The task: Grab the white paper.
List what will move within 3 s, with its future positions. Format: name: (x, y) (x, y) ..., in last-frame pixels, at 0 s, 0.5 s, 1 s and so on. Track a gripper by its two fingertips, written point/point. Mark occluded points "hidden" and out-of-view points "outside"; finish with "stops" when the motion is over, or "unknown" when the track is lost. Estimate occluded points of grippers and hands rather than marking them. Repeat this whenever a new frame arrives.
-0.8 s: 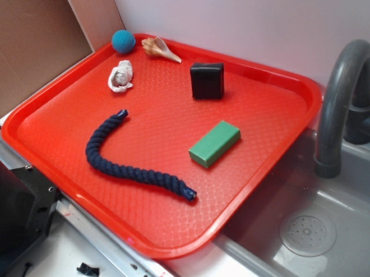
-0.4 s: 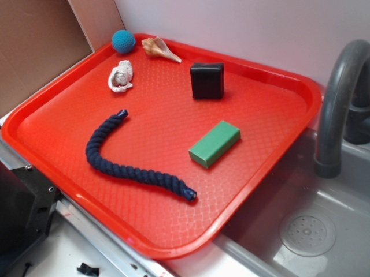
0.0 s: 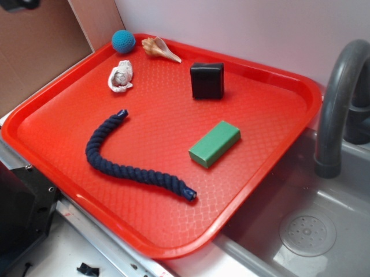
crumpled white paper: (121, 77) (121, 77) (121, 77) (119, 76) (116, 75) (108, 69) (102, 63)
robot's right gripper: outside/(27, 0) (46, 41)/(88, 24) (83, 69)/(121, 56) (95, 81)/(131, 70) (105, 83)/(135, 75) (111, 82)/(124, 80) (97, 45)/(107, 45)

